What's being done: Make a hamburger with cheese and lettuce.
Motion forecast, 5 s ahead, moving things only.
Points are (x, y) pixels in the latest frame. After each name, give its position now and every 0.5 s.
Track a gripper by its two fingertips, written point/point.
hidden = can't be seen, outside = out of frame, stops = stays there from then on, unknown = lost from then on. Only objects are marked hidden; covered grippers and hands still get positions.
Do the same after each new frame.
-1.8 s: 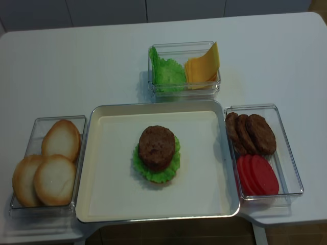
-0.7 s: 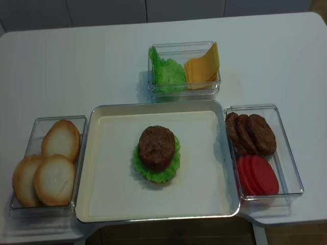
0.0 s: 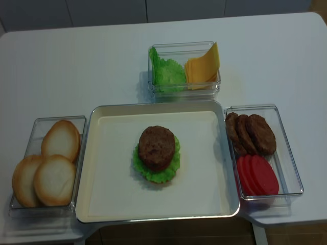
yellow cheese slice: (205, 65) (205, 65) (205, 65) (205, 65) (205, 65) (205, 66) (205, 66) (205, 66) (205, 66) (206, 65) (210, 58)
black robot gripper: outside outside outside (241, 29)/(243, 32) (221, 31)/(223, 34) (213, 40)/(219, 45) (213, 44)/(221, 50) (214, 46)/(218, 50) (213, 46)/(215, 50) (213, 45)/(215, 48) (214, 36)/(216, 39)

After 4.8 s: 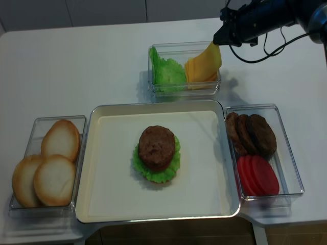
yellow cheese slice: (207, 63) (213, 51) (211, 52) (203, 63) (195, 75) (168, 121) (148, 155) (151, 154) (154, 152) (154, 149) (154, 148)
black robot gripper: (213, 41)/(215, 44) (214, 28)/(217, 31) (210, 26)/(212, 29) (201, 33)/(203, 37) (192, 39)/(195, 44) (159, 90)/(162, 94) (136, 127)/(139, 131) (141, 125)/(145, 128) (146, 122)/(150, 125) (147, 122)/(150, 125) (148, 124)/(154, 125)

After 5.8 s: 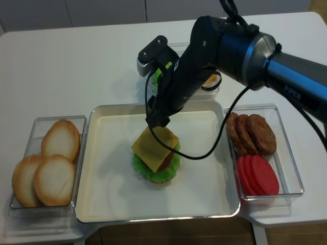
black robot gripper: (150, 127)/(163, 126) (170, 117)/(181, 117) (232, 89)/(240, 86) (276, 121)/(284, 118) outside outside outside outside outside outside outside

